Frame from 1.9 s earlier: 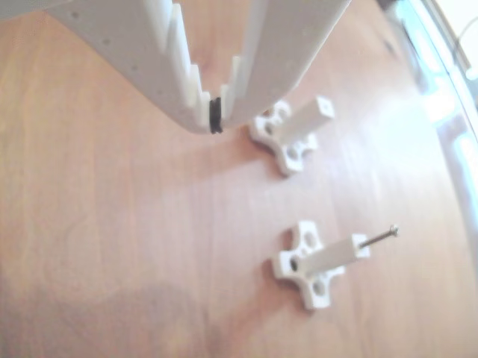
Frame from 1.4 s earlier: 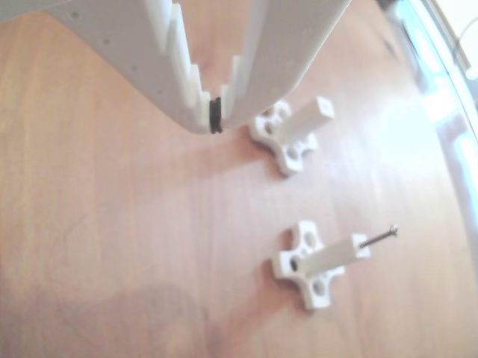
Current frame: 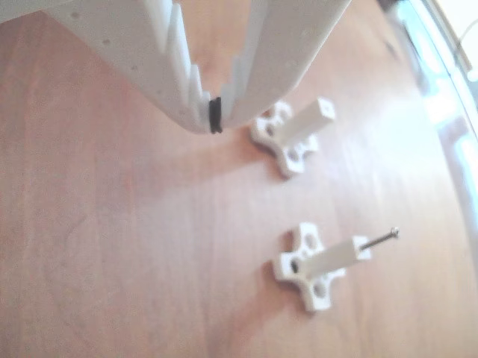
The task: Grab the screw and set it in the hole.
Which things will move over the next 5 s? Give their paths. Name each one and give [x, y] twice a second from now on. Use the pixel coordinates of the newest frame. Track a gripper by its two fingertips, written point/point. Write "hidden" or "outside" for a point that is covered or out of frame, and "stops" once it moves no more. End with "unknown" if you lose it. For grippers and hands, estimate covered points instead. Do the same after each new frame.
silver screw: [380, 240] [382, 242] [371, 240] [368, 231] [352, 214] [294, 197] [255, 170] [259, 170] [242, 168] [244, 157] [245, 150]
white robot gripper: [214, 116]/[219, 116] [214, 116]/[219, 116] [214, 117]/[219, 117] [214, 119]/[226, 119] [214, 122]/[242, 121] [214, 121]/[259, 122] [214, 120]/[278, 122] [214, 120]/[289, 122] stops

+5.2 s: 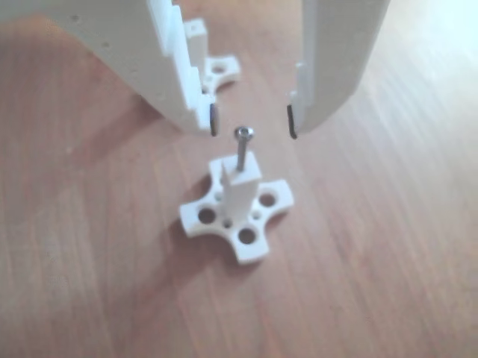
silver screw: [243, 149] [238, 144] [234, 139] [232, 134] [233, 136] [236, 137] [236, 133] [228, 133] [220, 131] stops
white robot gripper: [214, 120]/[291, 122] [214, 120]/[283, 122] [214, 120]/[275, 122] [214, 119]/[273, 121] [214, 120]/[271, 121] [214, 119]/[266, 121] [214, 119]/[254, 120] [214, 120]/[236, 119] [214, 119]/[226, 118] stops

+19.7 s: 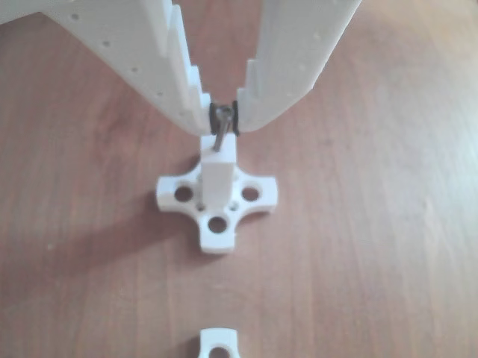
silver screw: [221, 130] [222, 131] [232, 128] [255, 126] [275, 122] [247, 119] [225, 116] [403, 57] [359, 61] [329, 64] [329, 65]
white robot gripper: [214, 119]/[235, 118] [214, 119]/[237, 119] [214, 118]/[244, 118] [214, 118]/[282, 119] [214, 118]/[353, 117] [214, 118]/[334, 119] [214, 118]/[286, 119] [214, 117]/[219, 116] stops

